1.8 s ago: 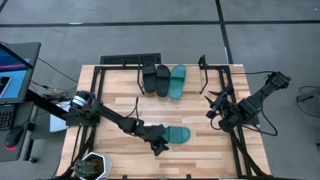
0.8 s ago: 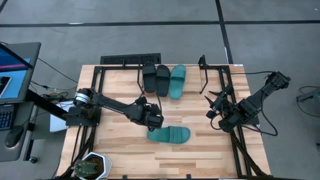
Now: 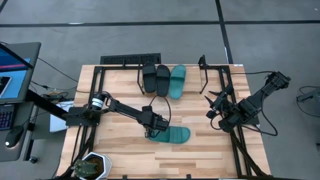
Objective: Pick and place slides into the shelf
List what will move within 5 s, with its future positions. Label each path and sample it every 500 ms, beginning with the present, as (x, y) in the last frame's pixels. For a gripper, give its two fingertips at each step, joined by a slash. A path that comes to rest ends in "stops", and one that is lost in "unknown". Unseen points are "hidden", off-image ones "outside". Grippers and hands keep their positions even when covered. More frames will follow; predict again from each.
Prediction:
teal slide sandal: (169, 134) (171, 137) (174, 139) stops
robot's left gripper: (149, 124)/(149, 124) (154, 136)/(154, 136) (166, 148)/(166, 148) (174, 141)/(174, 141) (167, 132)/(167, 132) (154, 115)/(154, 115) (154, 121)/(154, 121) (133, 113)/(133, 113) (133, 115)/(133, 115) (135, 110)/(135, 110) (135, 110)/(135, 110)
robot's right gripper: (205, 96)/(208, 92) (205, 96)/(208, 92) (205, 96)/(208, 92) (204, 96)/(207, 92) (201, 98)/(204, 94) (197, 103)/(200, 98) (190, 120)/(192, 116) (188, 129)/(189, 126) (182, 134)/(183, 131) (180, 144)/(182, 141) (177, 155)/(178, 153)

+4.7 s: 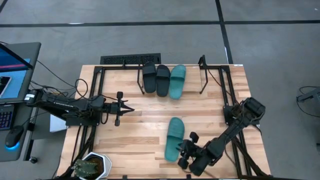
teal slide sandal: (174, 139) (174, 139) (174, 139) (174, 139) (174, 138) (174, 138) (174, 138) (174, 138) (174, 138) (176, 136) (194, 132)
robot's left gripper: (135, 110)/(135, 110) (135, 110)/(135, 110) (135, 111)/(135, 111) (135, 112)/(135, 112) (135, 112)/(135, 112) (135, 112)/(135, 112) (135, 112)/(135, 112) (134, 115)/(134, 115) (132, 121)/(132, 121) stops
robot's right gripper: (176, 148)/(178, 145) (178, 162)/(179, 160) (171, 162)/(171, 161) (170, 160)/(170, 159) (170, 162)/(170, 161) (168, 165)/(170, 156) (170, 164)/(172, 155) (170, 159)/(170, 154) (169, 155)/(169, 155) (176, 156)/(176, 156) (187, 147)/(187, 147)

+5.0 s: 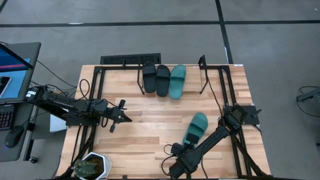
teal slide sandal: (194, 132) (187, 128) (182, 123) (180, 109) (179, 88) (184, 78) (192, 75) (199, 72) (199, 73) (198, 74) (194, 78)
robot's right gripper: (187, 147)/(187, 147) (182, 140)/(182, 140) (181, 134)/(181, 134) (180, 124)/(180, 124) (182, 105)/(182, 105) (181, 87)/(181, 87) (184, 83)/(184, 83) (198, 82)/(198, 82) (201, 85)/(201, 85) (199, 84)/(199, 84) (194, 84)/(194, 84)

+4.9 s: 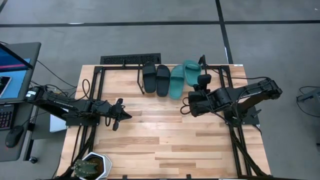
robot's left gripper: (132, 118)/(132, 118) (132, 118)/(132, 118) (132, 118)/(132, 118) (132, 118)/(132, 118) (132, 118)/(132, 118) (132, 118)/(132, 118) (132, 118)/(132, 118) (132, 118)/(132, 118) (132, 118)/(132, 118) (133, 118)/(133, 118) (127, 115)/(127, 115)
robot's right gripper: (194, 85)/(194, 85) (195, 84)/(195, 84) (194, 84)/(194, 84) (193, 84)/(193, 84) (193, 86)/(193, 86) (193, 91)/(193, 91) (193, 95)/(193, 95) (191, 97)/(191, 95) (191, 102)/(190, 95) (184, 96)/(186, 87) (200, 92)/(201, 82)

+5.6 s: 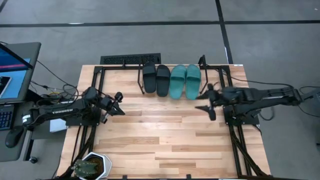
robot's right gripper: (195, 107)/(194, 99) (193, 116)/(192, 108) (190, 108)/(190, 101) (191, 104)/(192, 98) (189, 109)/(190, 102) (179, 112)/(179, 105) (176, 113)/(175, 105) (173, 110)/(172, 103) (176, 109)/(176, 102) (177, 107)/(177, 100) (173, 113)/(172, 106)

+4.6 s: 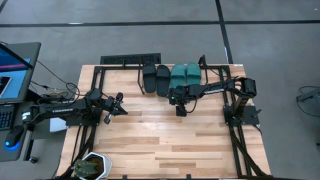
robot's left gripper: (128, 114)/(128, 114) (125, 116)/(125, 116) (122, 121)/(122, 121) (120, 125)/(120, 125) (120, 128)/(120, 128) (100, 133)/(100, 133) (119, 121)/(119, 121) (126, 102)/(126, 102) stops
robot's right gripper: (177, 107)/(177, 100) (172, 112)/(170, 104) (195, 108)/(192, 99) (197, 114)/(194, 106) (200, 120)/(196, 113) (210, 126)/(206, 118) (205, 124)/(202, 116) (202, 123)/(199, 115) stops

